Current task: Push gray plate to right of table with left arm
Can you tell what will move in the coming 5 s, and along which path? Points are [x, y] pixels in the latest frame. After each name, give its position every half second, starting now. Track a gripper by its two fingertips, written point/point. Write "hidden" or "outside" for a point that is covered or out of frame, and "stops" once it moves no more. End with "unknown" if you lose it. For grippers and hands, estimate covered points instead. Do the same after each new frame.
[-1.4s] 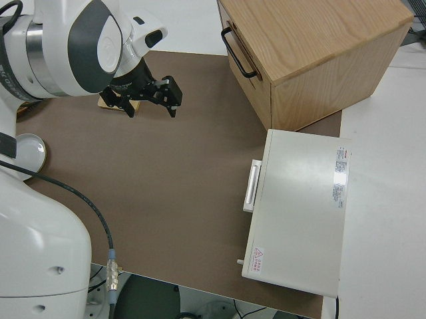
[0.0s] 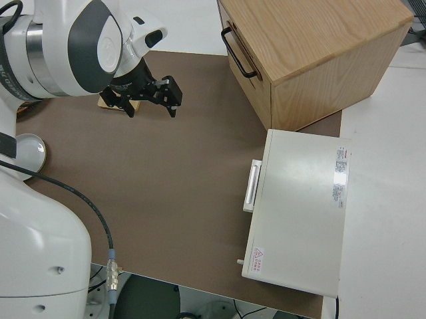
gray plate: [23, 158] [23, 158] [23, 158] [23, 158] [23, 158] [23, 158] [42, 163] [68, 168] [97, 173] [124, 178] [139, 179]
left gripper: outside outside [6, 148]/[5, 160] [6, 150]/[5, 160] [7, 153]/[5, 159] [7, 155]/[6, 159] [26, 160]/[25, 163] [52, 165]/[50, 169] [79, 171]/[77, 175] [105, 176]/[103, 180] [119, 177]/[118, 181]

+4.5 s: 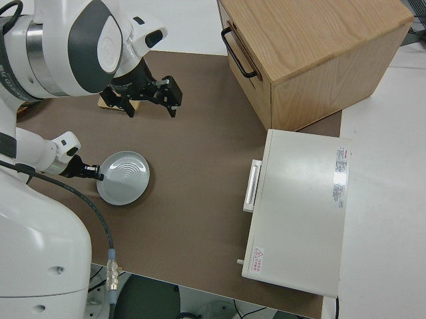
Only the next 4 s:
gray plate: [123, 178] [138, 179] [140, 180] stops
left gripper: [104, 176]/[102, 180] [118, 177]/[117, 181] [116, 171]/[116, 177] [112, 164]/[114, 172] outside outside outside outside outside

